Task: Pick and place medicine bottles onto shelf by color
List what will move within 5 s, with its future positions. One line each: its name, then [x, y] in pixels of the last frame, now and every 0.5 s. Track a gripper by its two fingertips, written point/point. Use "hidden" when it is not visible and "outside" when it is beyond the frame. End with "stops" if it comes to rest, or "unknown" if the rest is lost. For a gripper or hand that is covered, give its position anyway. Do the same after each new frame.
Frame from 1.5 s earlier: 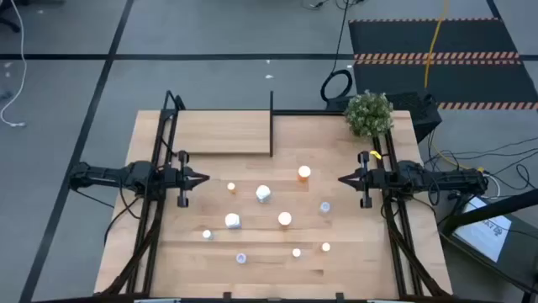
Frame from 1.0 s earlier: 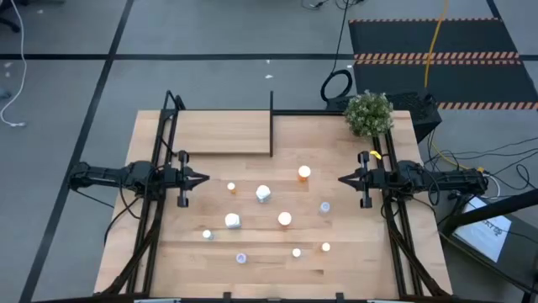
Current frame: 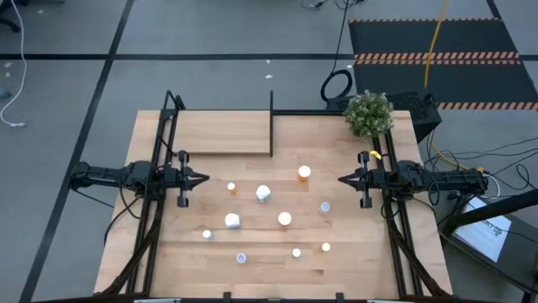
robot's left gripper: [210, 178]/[210, 179] [210, 178]/[210, 179] [210, 178]/[210, 179] [210, 178]/[210, 179] [210, 178]/[210, 179] [210, 175]/[210, 176] [210, 175]/[210, 176] [204, 167]/[204, 169] [193, 152]/[192, 153] [198, 153]/[198, 154] [211, 162]/[211, 163]
robot's right gripper: [338, 180]/[338, 180] [338, 180]/[338, 180] [338, 180]/[338, 180] [338, 180]/[338, 180] [338, 180]/[338, 180] [338, 180]/[338, 180] [338, 180]/[338, 180] [338, 180]/[338, 180] [338, 180]/[338, 180] [338, 180]/[338, 180] [349, 162]/[349, 162]

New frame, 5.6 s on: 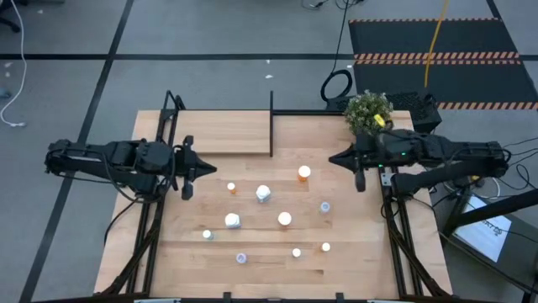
robot's left gripper: [218, 168]/[218, 170] [223, 176]/[223, 178] [232, 184]/[232, 194] [236, 196]/[236, 207] [234, 215]/[234, 229] [232, 209]/[234, 225] [234, 217]/[236, 232] [234, 212]/[240, 227] [230, 211]/[235, 226] [237, 211]/[240, 223] [247, 213]/[247, 225]
robot's right gripper: [327, 160]/[327, 160] [312, 167]/[312, 167] [310, 181]/[310, 181] [313, 186]/[313, 186] [313, 186]/[313, 186] [313, 186]/[313, 186] [313, 186]/[313, 186] [313, 185]/[313, 185] [312, 179]/[312, 179] stops

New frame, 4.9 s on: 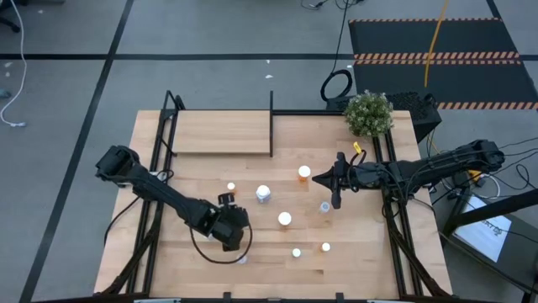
white medicine bottle: hidden [254, 215] [259, 217] [264, 220] [267, 223] [267, 222] [268, 213] [268, 204] [268, 195] stops
robot's left gripper: [242, 214]/[243, 225] [258, 207]/[257, 219] [268, 205]/[265, 216] [272, 214]/[267, 225] [277, 219]/[270, 230] [276, 219]/[269, 230] [275, 196]/[273, 220] [261, 190]/[271, 217] [260, 180]/[272, 203] [269, 185]/[276, 203] [269, 186]/[275, 201]
robot's right gripper: [312, 179]/[312, 179] [302, 187]/[302, 187] [287, 202]/[285, 194] [277, 225]/[268, 207] [270, 236]/[258, 219] [268, 234]/[260, 223] [268, 226]/[260, 214] [260, 205]/[256, 191] stops

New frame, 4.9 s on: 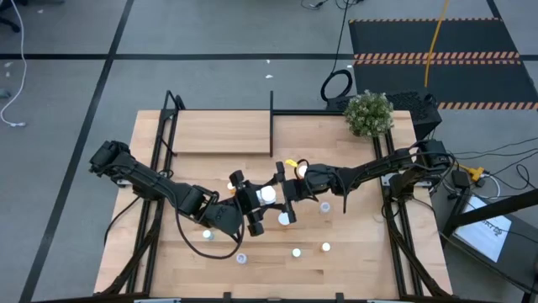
white medicine bottle: [268, 195] [264, 186] [259, 178] hidden hidden hidden hidden [190, 110] [190, 110] [192, 110] [195, 110]
robot's left gripper: [269, 186]/[275, 201] [269, 182]/[275, 196] [259, 166]/[267, 181] [217, 128]/[230, 136] [193, 115]/[207, 117] [192, 112]/[204, 113] [188, 110]/[200, 110] [185, 109]/[197, 109] [185, 111]/[197, 111] [188, 112]/[200, 111] [192, 110]/[203, 110]
robot's right gripper: [259, 205]/[256, 189] [268, 201]/[266, 185] [277, 204]/[276, 183] [297, 195]/[296, 173] [305, 188]/[304, 166] [300, 175]/[302, 154] stops

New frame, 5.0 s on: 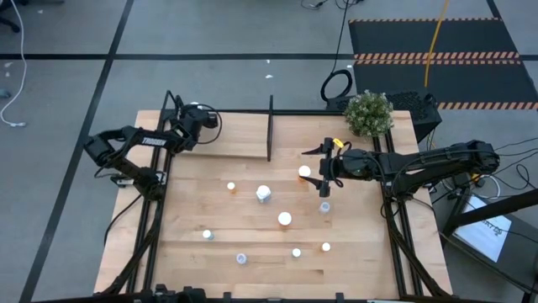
robot's left gripper: [192, 110]/[203, 110] [192, 110]/[203, 111] [193, 112]/[206, 112] [193, 112]/[206, 114] [191, 115]/[204, 116] [191, 112]/[205, 114] [195, 110]/[209, 113] [202, 113]/[215, 118] [207, 127]/[215, 130] [201, 129]/[205, 130] [197, 127]/[200, 128]

